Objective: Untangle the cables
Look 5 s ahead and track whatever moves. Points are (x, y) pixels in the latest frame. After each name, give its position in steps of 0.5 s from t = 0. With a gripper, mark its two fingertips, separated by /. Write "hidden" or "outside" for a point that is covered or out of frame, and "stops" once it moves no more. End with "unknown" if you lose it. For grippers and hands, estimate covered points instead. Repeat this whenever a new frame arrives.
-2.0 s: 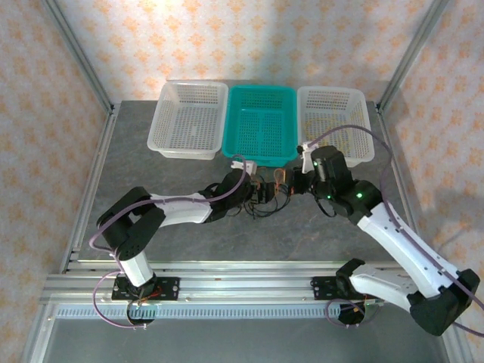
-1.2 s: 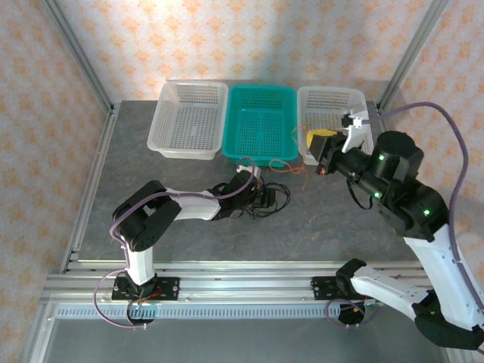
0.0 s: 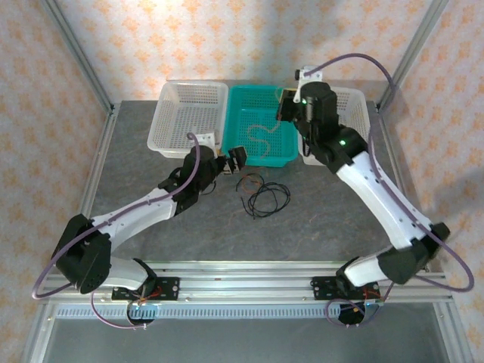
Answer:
black cable: (259, 191) (259, 191) (259, 191) (259, 191) (259, 191) (259, 191) (259, 191) (259, 190) (259, 189) (263, 183) (269, 187)
robot's left gripper: (219, 151)/(241, 149) (217, 136)/(239, 133) (218, 153)/(239, 150) (219, 159)/(239, 157) (236, 180)/(251, 181) (240, 201)/(252, 202) (243, 206)/(254, 205) (241, 205)/(252, 203) (238, 203)/(251, 202) (241, 193)/(261, 192) (243, 189)/(263, 189)
robot's right gripper: (288, 91)/(288, 91) (274, 77)/(274, 77) (267, 103)/(267, 103) (260, 98)/(275, 100) (271, 116)/(284, 117) (289, 187)/(296, 189) (278, 198)/(284, 198) (273, 196)/(279, 196) (276, 197)/(276, 197) (279, 180)/(279, 180) (287, 180)/(287, 180)

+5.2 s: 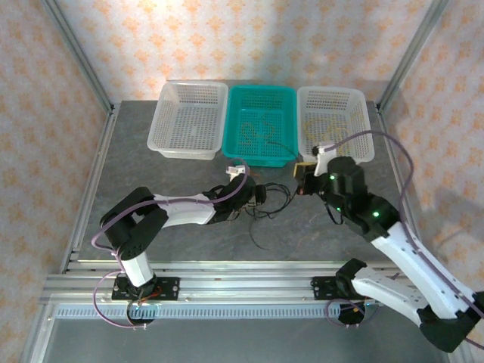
black cable: (273, 189) (295, 159) (287, 147) (269, 144) (260, 144) (258, 144) (245, 153) (219, 125) (197, 98) (194, 102) (195, 109)
robot's left gripper: (241, 190)/(261, 190) (234, 195)/(254, 195) (217, 160)/(243, 165) (226, 150)/(251, 169) (246, 158)/(258, 171) (250, 161)/(254, 165) (243, 158)/(243, 158) (214, 114)/(214, 114) (193, 83)/(193, 83) (190, 91)/(190, 91) (177, 108)/(197, 104)
robot's right gripper: (298, 166)/(298, 166) (322, 151)/(322, 151) (308, 142)/(308, 142) (279, 136)/(279, 136) (269, 133)/(269, 133) (272, 132)/(272, 132) (273, 132)/(288, 135) (261, 149)/(277, 150) (263, 151)/(279, 152) (267, 157)/(283, 159) (271, 162)/(286, 165)

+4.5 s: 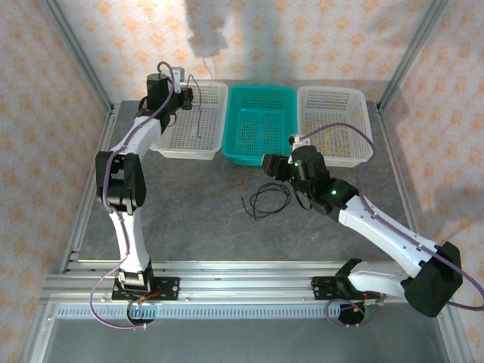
black cable: (194, 102) (195, 109) (196, 116) stops
black cable: (268, 200) (268, 200) (268, 200) (268, 200) (265, 200) (264, 200) (263, 200) (261, 199) (267, 189) (275, 177) (278, 171)
black cable: (266, 201) (266, 201) (266, 201) (266, 201) (264, 201) (263, 201) (261, 201) (260, 200) (267, 191) (281, 174) (283, 163)
robot's left gripper: (190, 91)/(190, 91) (178, 108)/(197, 104) (172, 116)/(197, 114) (196, 166)/(221, 164) (195, 196)/(216, 189) (194, 195)/(215, 188) (194, 195)/(215, 188) (194, 196)/(215, 188) (196, 187)/(218, 182) (231, 171)/(247, 175) (241, 162)/(255, 169)
robot's right gripper: (267, 157)/(283, 158) (271, 162)/(286, 164) (279, 180)/(294, 183) (277, 195)/(288, 196) (257, 199)/(265, 199) (254, 199)/(261, 199) (252, 199)/(259, 199) (255, 201)/(257, 201) (265, 188)/(265, 188) (286, 165)/(286, 165) (284, 158)/(284, 158)

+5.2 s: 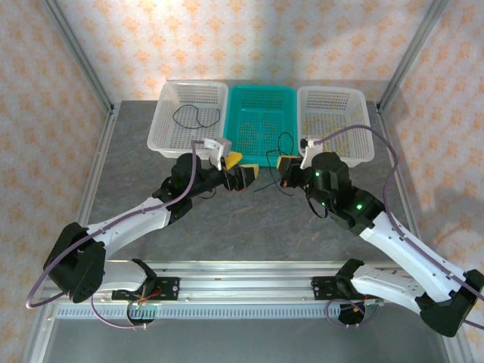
black cable: (278, 169) (276, 172) (273, 175) (269, 169) (263, 161) (235, 137) (217, 125) (207, 124) (201, 122) (198, 120) (195, 118)
black cable: (281, 160) (279, 161) (278, 162) (278, 164) (272, 176) (277, 188) (280, 198) (278, 205) (278, 210) stops
robot's left gripper: (242, 156)/(257, 166) (250, 155)/(262, 172) (262, 162)/(264, 165) (260, 161)/(260, 162) (251, 153)/(251, 153) (219, 126)/(219, 126) (190, 111)/(190, 111) (189, 113)/(190, 113) (183, 111)/(183, 111) (176, 93)/(176, 93) (184, 98)/(184, 98)
robot's right gripper: (281, 158)/(281, 158) (278, 158)/(278, 158) (278, 158)/(278, 158) (280, 158)/(280, 158) (271, 174)/(271, 174) (280, 184)/(280, 184) (284, 193)/(284, 193) (273, 195)/(282, 195) (274, 180)/(289, 180) (268, 182)/(284, 181) (269, 184)/(284, 184)

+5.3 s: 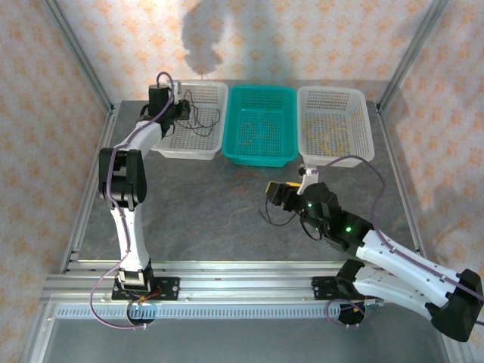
black cable: (278, 209) (278, 208) (278, 206) (277, 206) (276, 206) (275, 206) (276, 203) (277, 185) (266, 157) (246, 151) (240, 157)
robot's left gripper: (184, 105)/(186, 105) (170, 107)/(194, 106) (188, 119)/(215, 121) (204, 173)/(229, 168) (204, 198)/(227, 192) (206, 198)/(228, 191) (207, 196)/(229, 190) (194, 171)/(216, 166) (188, 147)/(212, 155) (202, 136)/(222, 155) (219, 130)/(232, 149)
robot's right gripper: (271, 183)/(286, 184) (283, 182)/(302, 188) (287, 190)/(301, 194) (268, 201)/(281, 203) (262, 199)/(273, 201) (264, 202)/(271, 203) (268, 202)/(269, 202) (279, 174)/(279, 174) (262, 157)/(262, 157) (246, 156)/(246, 156) (240, 164)/(240, 164)

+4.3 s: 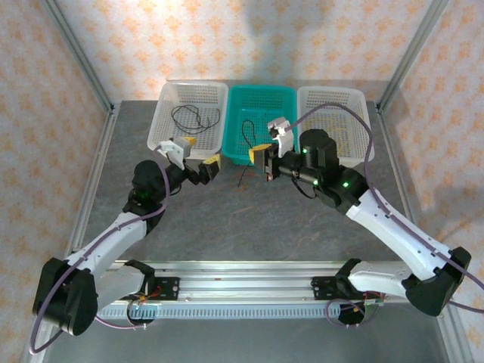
black cable: (248, 148) (242, 155) (236, 161) (231, 161) (228, 137) (208, 111) (201, 104) (194, 101) (191, 115) (191, 123) (191, 122)
robot's left gripper: (195, 140)/(218, 155) (213, 129)/(229, 150) (223, 132)/(231, 145) (229, 138)/(229, 139) (214, 116)/(214, 116) (185, 92)/(185, 92) (173, 79)/(173, 79) (174, 92)/(174, 92) (171, 103)/(174, 102) (164, 113)/(188, 107) (163, 125)/(188, 115)
robot's right gripper: (252, 151)/(252, 151) (241, 163)/(241, 163) (240, 165)/(240, 165) (243, 161)/(243, 161) (261, 153)/(275, 146) (253, 138)/(272, 135) (222, 134)/(241, 131) (217, 134)/(237, 132) (215, 136)/(238, 135) (220, 139)/(246, 140) (232, 156)/(258, 156)

